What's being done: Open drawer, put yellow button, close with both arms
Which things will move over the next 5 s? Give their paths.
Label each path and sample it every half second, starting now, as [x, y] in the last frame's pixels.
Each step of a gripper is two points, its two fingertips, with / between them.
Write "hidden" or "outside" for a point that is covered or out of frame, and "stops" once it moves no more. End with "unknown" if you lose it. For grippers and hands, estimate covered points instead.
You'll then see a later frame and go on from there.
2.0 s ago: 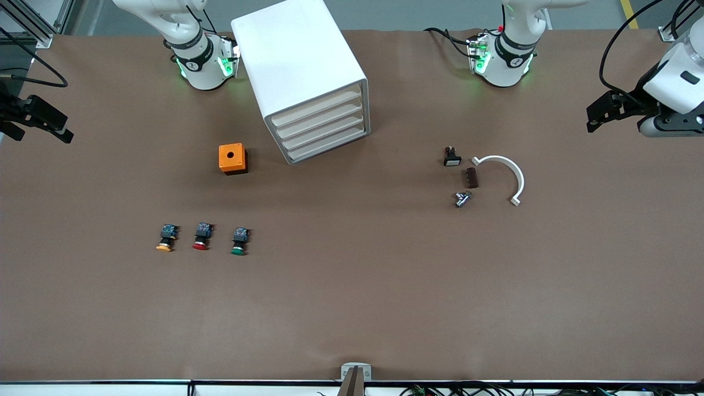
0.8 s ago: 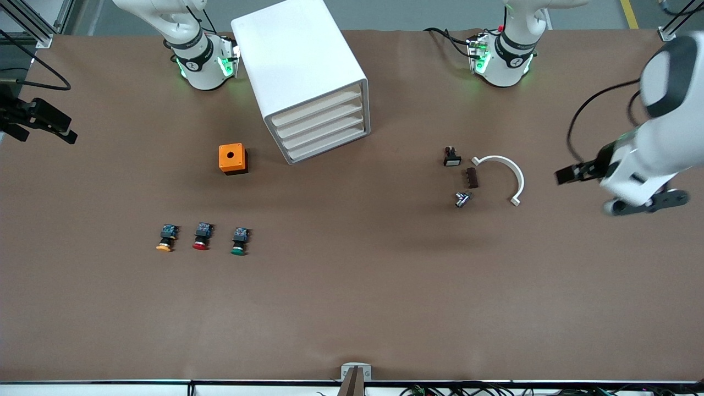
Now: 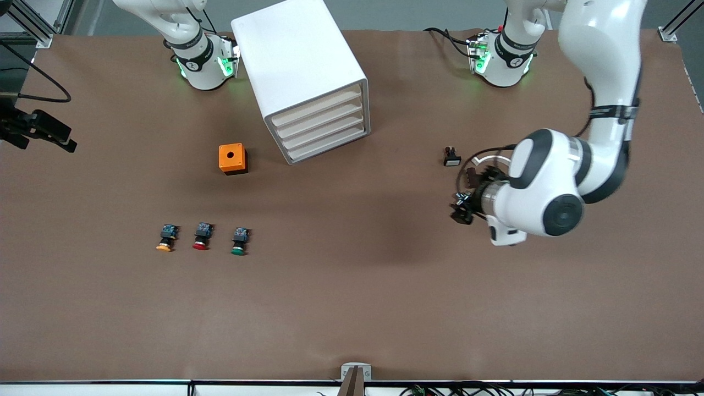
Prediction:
white drawer: [300, 65] [300, 65] [300, 65] [300, 65] [300, 65] [301, 65] [305, 76] [311, 90] [317, 104] [322, 116] [322, 116]
robot's left gripper: [453, 206]/[473, 178] [396, 180]/[400, 150] [366, 161]/[360, 138] [338, 138]/[333, 122] [327, 125]/[322, 110] [321, 114]/[318, 102] [322, 115]/[321, 112] [340, 152]/[340, 148] [350, 173]/[346, 156] [398, 220]/[393, 190] [460, 242]/[454, 207]
robot's right gripper: [29, 145]/[73, 148] [33, 154]/[76, 158] [40, 165]/[82, 169] [51, 181]/[90, 186] [52, 206]/[88, 208] [87, 220]/[118, 222] [122, 234]/[150, 234] [145, 235]/[172, 236] [153, 230]/[179, 231] [166, 229]/[177, 229] [156, 232]/[168, 232]

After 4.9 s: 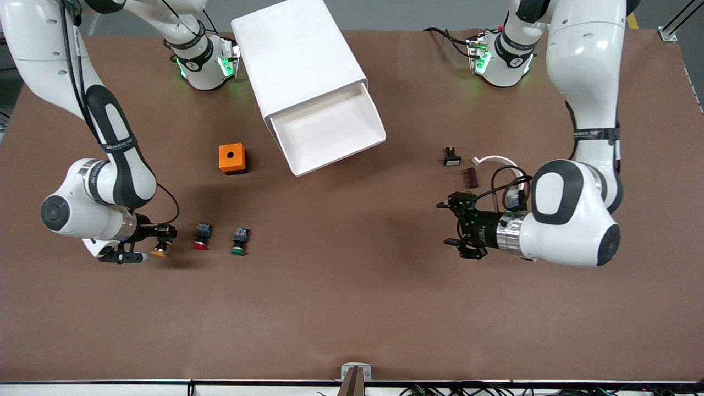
yellow push button: [162, 244] [138, 234] [149, 216] [180, 186] [241, 162] [307, 142] [322, 142] [331, 145] [331, 143] [330, 142] [325, 135]
robot's left gripper: [447, 240]/[440, 207] [493, 244]/[494, 205] [521, 234]/[535, 198] [504, 219]/[531, 194] [481, 203]/[514, 185] [460, 194]/[495, 184] [439, 187]/[474, 183] [417, 179]/[450, 176] [398, 176]/[431, 172] [361, 178]/[391, 170] [338, 154]/[369, 146]
robot's right gripper: [161, 233]/[172, 233] [140, 221]/[153, 223] [161, 204]/[174, 209] [188, 169]/[202, 179] [253, 148]/[262, 161] [325, 130]/[332, 142] [338, 130]/[345, 142] [337, 128]/[347, 147] [309, 142]/[324, 170] [226, 164]/[251, 189] [131, 176]/[161, 193]

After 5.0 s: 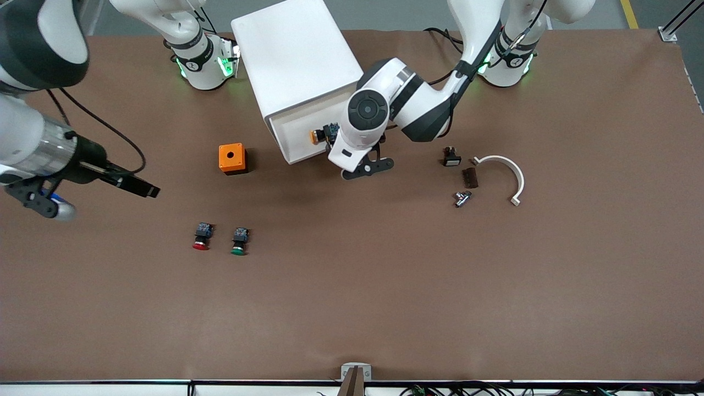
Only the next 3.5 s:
yellow push button: [324, 134] [314, 115] [312, 107] stops
white drawer: [317, 105] [309, 84] [303, 70] stops
robot's left gripper: [338, 152]/[368, 144] [328, 131]/[357, 122] [324, 122]/[353, 114] [334, 140]/[363, 129] [417, 203]/[447, 183] [524, 197]/[560, 179] [580, 163]/[623, 152] [593, 124]/[638, 117]
robot's right gripper: [127, 176]/[157, 192] [52, 173]/[88, 179] [21, 166]/[64, 171] [11, 160]/[56, 165] stops

